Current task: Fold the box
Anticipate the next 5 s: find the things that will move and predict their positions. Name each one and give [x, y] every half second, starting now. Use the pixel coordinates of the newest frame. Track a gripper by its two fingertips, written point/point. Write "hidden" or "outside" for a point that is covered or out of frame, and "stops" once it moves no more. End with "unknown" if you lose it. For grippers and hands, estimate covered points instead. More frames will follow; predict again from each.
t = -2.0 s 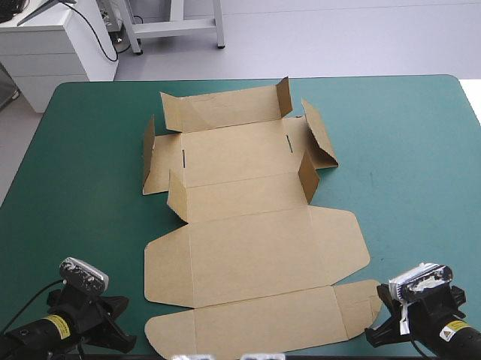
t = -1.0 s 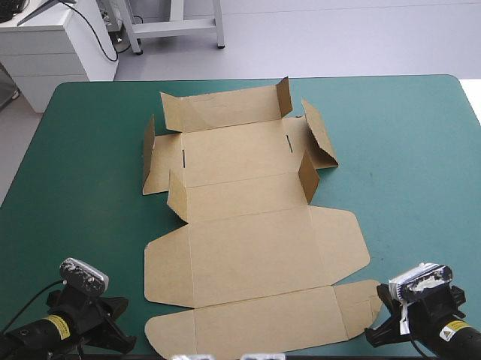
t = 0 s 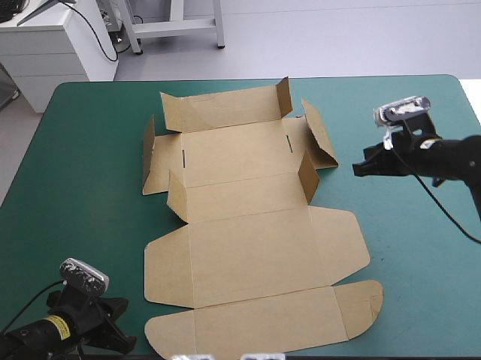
brown cardboard box: [253, 223] [253, 223] [253, 223] [253, 223] [253, 223] [253, 223] [256, 223] [266, 219] [276, 217] [272, 220] [267, 225]
right gripper: [365, 152]/[368, 149] [328, 118]/[331, 115] [309, 133]/[321, 127] [305, 143]/[324, 134] [308, 144]/[329, 136] [309, 141]/[325, 135] [317, 131]/[321, 129] [311, 113]/[314, 110] [283, 111]/[285, 108] [264, 111]/[266, 107] [249, 120]/[250, 116]

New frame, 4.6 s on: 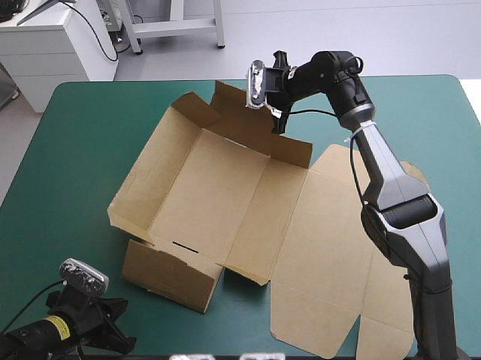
brown cardboard box: [271, 220] [266, 226] [261, 232] [257, 237] stops
left gripper: [122, 301]/[126, 303] [122, 302]/[127, 305] [122, 304]/[127, 306] [123, 305]/[127, 308] [123, 305]/[127, 308] [123, 305]/[127, 308] [120, 298]/[124, 300] [107, 265]/[112, 268] [95, 225]/[100, 227] [95, 184]/[100, 187] [93, 184]/[95, 188]
right gripper: [261, 111]/[262, 106] [245, 123]/[247, 118] [230, 134]/[231, 130] [218, 143]/[218, 137] [216, 142]/[217, 130] [215, 140]/[216, 124] [224, 134]/[227, 113] [265, 109]/[277, 90] [300, 89]/[319, 70] [334, 85]/[353, 69] [377, 127]/[388, 116]

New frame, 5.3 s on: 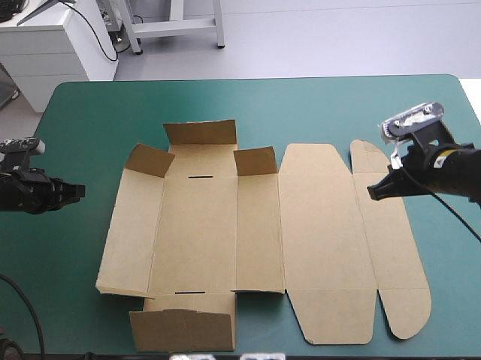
brown cardboard box: [257, 239] [257, 239] [257, 239] [257, 239] [257, 239] [260, 237] [266, 228] [273, 212] [289, 231] [286, 237] [278, 240]
left gripper: [83, 189]/[83, 193] [104, 212]/[100, 218] [130, 249]/[118, 254] [137, 253]/[125, 258] [141, 256]/[133, 261] [141, 252]/[138, 255] [145, 228]/[143, 232] [149, 185]/[146, 189] [197, 143]/[195, 141] [220, 142]/[220, 138] [235, 135]/[235, 129]
right gripper: [390, 170]/[397, 162] [395, 194]/[399, 190] [393, 192]/[397, 188] [393, 192]/[397, 188] [393, 192]/[397, 188] [392, 192]/[396, 188] [392, 192]/[396, 188] [392, 192]/[396, 188] [392, 190]/[396, 186] [393, 186]/[397, 183] [394, 181]/[397, 178]

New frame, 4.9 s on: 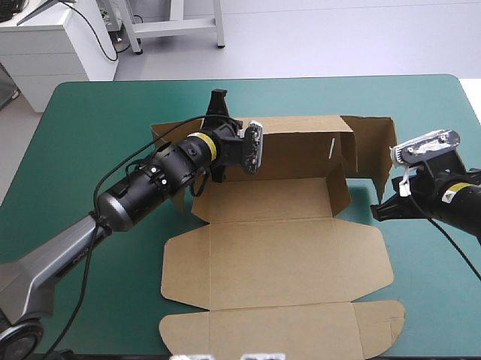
brown cardboard box: [279, 239] [270, 244] [268, 244] stops
left gripper: [235, 133]/[236, 127] [230, 147]/[231, 140] [223, 149]/[224, 142] stops
right gripper: [394, 182]/[398, 179] [393, 174]/[397, 171] [387, 149]/[390, 146] [369, 117]/[372, 114] [356, 114]/[359, 112] [351, 126]/[354, 125] [350, 138]/[354, 136] [343, 154]/[346, 151] [333, 175]/[336, 172] [322, 190]/[325, 187] [317, 192]/[321, 186]

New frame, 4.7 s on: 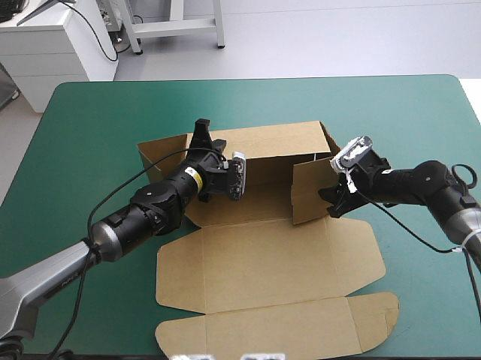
brown cardboard box: [265, 245] [265, 245] [265, 245] [273, 251] [276, 253] [277, 253] [280, 252] [294, 249] [292, 237] [289, 226] [288, 223]
left gripper: [224, 149]/[225, 142] [225, 154]/[226, 143] [225, 158]/[227, 143] [244, 181]/[250, 142] [263, 209]/[271, 170] [235, 178]/[236, 135] [134, 136]/[108, 109] [97, 142]/[82, 135] [95, 142]/[85, 137] [92, 142]/[88, 140] [92, 143]/[88, 140]
right gripper: [319, 193]/[321, 191] [316, 192]/[321, 183] [314, 190]/[320, 175] [312, 182]/[317, 174] [311, 179]/[316, 175] [311, 179]/[316, 175] [316, 177]/[321, 173] [334, 172]/[339, 168] [329, 158]/[337, 154] [326, 145]/[336, 140] [329, 144]/[350, 137]

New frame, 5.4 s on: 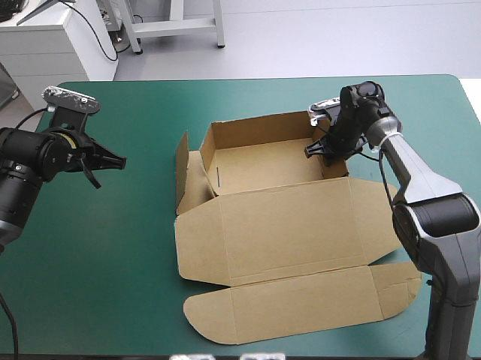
brown cardboard box: [288, 223] [297, 219] [301, 207] [304, 170] [311, 162] [307, 165] [301, 170] [294, 177] [289, 174] [280, 168] [278, 166]
left gripper: [92, 143]/[88, 141] [96, 147]/[91, 145] [99, 151]/[95, 149] [110, 155]/[107, 152] [137, 147]/[135, 143] [180, 129]/[179, 125] [194, 124]/[194, 120] [199, 123]/[199, 119] [200, 121]/[200, 116] [212, 119]/[212, 114] [212, 115]/[203, 102]
right gripper: [326, 162]/[341, 156] [332, 148]/[341, 144] [340, 129]/[345, 126] [366, 100]/[371, 96] [379, 94]/[384, 91] [373, 96]/[379, 93] [360, 99]/[365, 96] [344, 101]/[349, 98] [335, 99]/[340, 96] [330, 100]/[336, 97] [329, 101]/[334, 97]

